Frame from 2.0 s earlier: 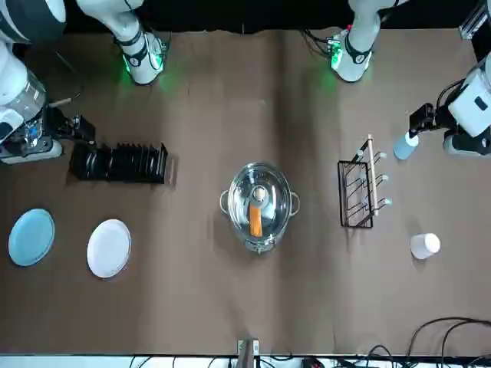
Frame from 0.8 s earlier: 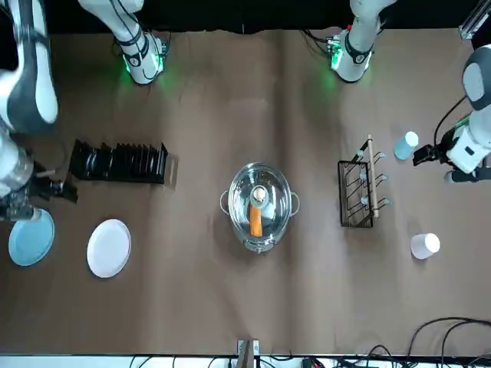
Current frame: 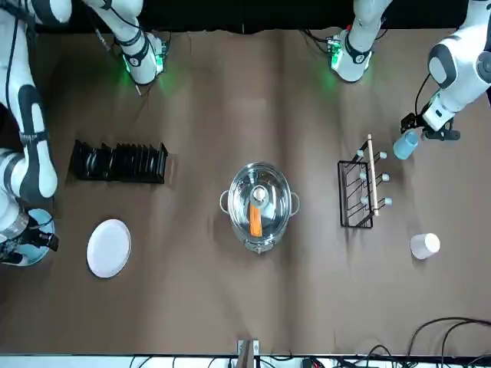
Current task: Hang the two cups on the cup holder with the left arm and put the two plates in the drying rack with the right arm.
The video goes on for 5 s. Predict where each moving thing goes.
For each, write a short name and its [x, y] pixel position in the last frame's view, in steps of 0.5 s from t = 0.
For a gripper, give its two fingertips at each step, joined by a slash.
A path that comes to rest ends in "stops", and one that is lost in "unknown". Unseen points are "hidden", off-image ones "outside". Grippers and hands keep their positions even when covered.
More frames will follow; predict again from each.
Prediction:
light blue plate: [31, 237] [32, 238] [31, 239] [31, 240] [31, 241] [31, 241] [31, 241] [32, 240] [37, 236] [42, 232] [42, 198]
light blue cup: [406, 146] [406, 146] [405, 146] [407, 148] [416, 154] [413, 157] [411, 159] [407, 163] [403, 172] [398, 181] [395, 185]
left gripper: [57, 251]/[56, 243] [52, 255]/[52, 247] [49, 251]/[49, 244] [49, 250]/[49, 244] [38, 249]/[39, 242] [31, 244]/[32, 237] [25, 239]/[25, 232] [20, 236]/[20, 229] [18, 235]/[19, 229] [17, 235]/[17, 229] [14, 204]/[14, 197]
right gripper: [401, 127]/[404, 134] [396, 135]/[406, 142] [395, 138]/[404, 143] [399, 141]/[405, 145] [408, 147]/[413, 151] [404, 149]/[409, 154] [401, 152]/[405, 157] [397, 156]/[400, 162] [393, 165]/[396, 171] [388, 173]/[391, 180] [385, 178]/[388, 185]

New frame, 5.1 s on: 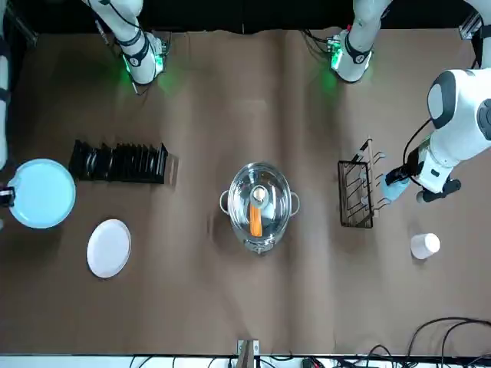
light blue plate: [41, 193] [50, 170] [63, 161] [72, 156] [80, 155] [83, 156] stops
light blue cup: [395, 186] [394, 185] [394, 184] [394, 182] [394, 179] [391, 179] [390, 181] [387, 182] [385, 183] stops
left gripper: [14, 199]/[14, 192] [34, 178]/[32, 171] [53, 173]/[51, 167] [62, 169]/[60, 162] [71, 166]/[68, 160] [75, 166]/[73, 160] [77, 168]/[74, 160] [82, 182]/[79, 174] [87, 205]/[85, 197] [92, 227]/[92, 219] [92, 250]/[93, 242]
right gripper: [385, 179]/[388, 186] [384, 179]/[387, 186] [384, 179]/[387, 186] [384, 179]/[387, 185] [384, 177]/[387, 184] [381, 177]/[385, 184] [380, 179]/[384, 186] [386, 182]/[389, 190] [396, 186]/[399, 194] [406, 189]/[409, 198] [428, 208]/[430, 218]

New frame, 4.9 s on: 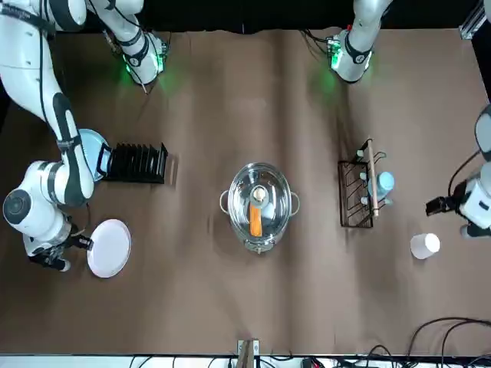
white plate: [109, 248] [102, 246] [107, 249] [98, 234] [88, 219] [80, 202] [79, 174] [84, 161] [93, 156] [96, 156] [99, 156]
white cup: [425, 245] [425, 245] [425, 245] [426, 245] [427, 245] [425, 240] [411, 216] [401, 205] [394, 204] [390, 206] [387, 206]
left gripper: [91, 250]/[92, 241] [94, 252]/[96, 245] [93, 251]/[94, 245] [81, 235]/[82, 228] [69, 218]/[70, 211] [61, 200]/[61, 193] [66, 174]/[65, 167] [73, 163]/[72, 156] [83, 161]/[81, 155] [88, 160]/[86, 154] [92, 161]/[90, 154]
right gripper: [426, 205]/[427, 215] [439, 225]/[442, 235] [423, 235]/[426, 246] [422, 237]/[425, 247] [421, 240]/[424, 249] [418, 237]/[421, 246] [403, 217]/[407, 225] [393, 208]/[398, 216] [386, 207]/[390, 215] [380, 208]/[385, 216] [380, 209]/[385, 217]

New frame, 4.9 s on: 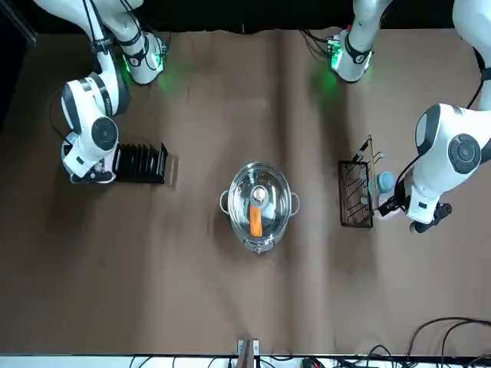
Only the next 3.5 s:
left gripper: [91, 160]/[89, 154] [94, 163]/[92, 155] [94, 166]/[92, 157] [97, 168]/[96, 159] [92, 166]/[91, 156] [81, 156]/[80, 146] [84, 144]/[82, 135] [86, 132]/[84, 123]
right gripper: [378, 208]/[383, 216] [387, 210]/[391, 219] [400, 187]/[404, 197] [401, 176]/[405, 187] [405, 155]/[407, 168] [409, 133]/[411, 146] stops

